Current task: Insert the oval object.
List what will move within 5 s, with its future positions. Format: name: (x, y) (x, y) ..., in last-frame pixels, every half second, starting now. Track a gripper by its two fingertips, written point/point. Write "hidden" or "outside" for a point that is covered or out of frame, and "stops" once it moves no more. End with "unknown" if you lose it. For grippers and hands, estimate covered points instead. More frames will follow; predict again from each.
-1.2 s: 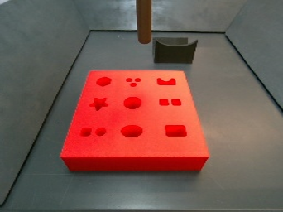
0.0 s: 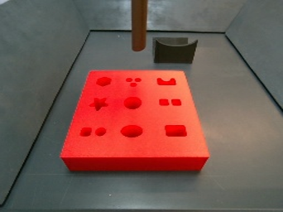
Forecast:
brown oval peg: (139, 24) (152, 17) (144, 30) (135, 41) (132, 42) (136, 42) (140, 42) (138, 50) (134, 60) (133, 70) (132, 80)
gripper: outside outside outside (143, 17)/(131, 9) (137, 16)/(125, 8) (148, 14)/(140, 8) (143, 15)/(142, 7) (133, 21)/(137, 12) (126, 50)/(132, 36) (125, 57)/(129, 43) (128, 71)/(132, 56)

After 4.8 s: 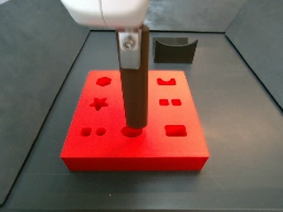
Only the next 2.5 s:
brown oval peg: (134, 76) (128, 85) (132, 86) (132, 92) (129, 100) (126, 113)
gripper: (129, 66)/(133, 51) (122, 76)/(127, 60) (127, 76)/(131, 61) (127, 80)/(130, 65) (124, 87)/(127, 71) (122, 101)/(125, 84)

